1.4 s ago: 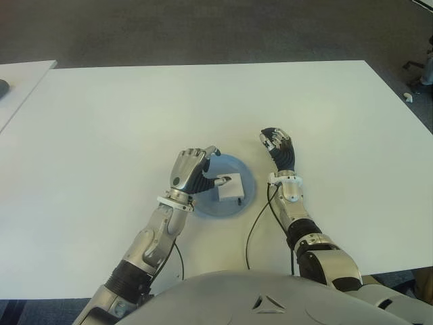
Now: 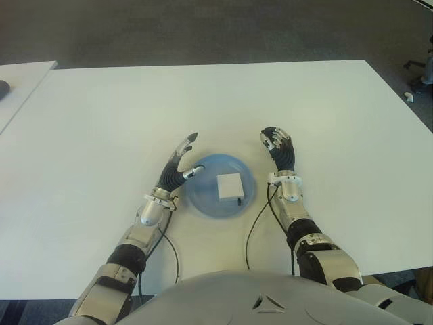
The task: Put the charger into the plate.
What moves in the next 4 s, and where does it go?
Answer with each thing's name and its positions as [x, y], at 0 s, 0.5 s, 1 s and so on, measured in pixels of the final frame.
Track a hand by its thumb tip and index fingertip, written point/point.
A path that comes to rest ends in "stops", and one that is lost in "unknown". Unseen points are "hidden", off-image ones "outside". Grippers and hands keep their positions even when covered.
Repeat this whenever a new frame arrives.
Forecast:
left robot hand: [204, 167]/[197, 133] [189, 155]/[181, 120] [176, 145]/[161, 111] [167, 139]/[146, 111] [161, 136]/[137, 115] [162, 138]/[147, 122] [163, 139]/[156, 129] [164, 138]/[158, 129] [167, 140]/[158, 130]
right robot hand: [261, 135]/[265, 130] [260, 135]/[263, 130] [259, 135]/[263, 131] [258, 136]/[262, 130] [257, 137]/[262, 129] [259, 137]/[266, 125] [261, 137]/[270, 122] [261, 136]/[273, 121] [262, 135]/[276, 120]

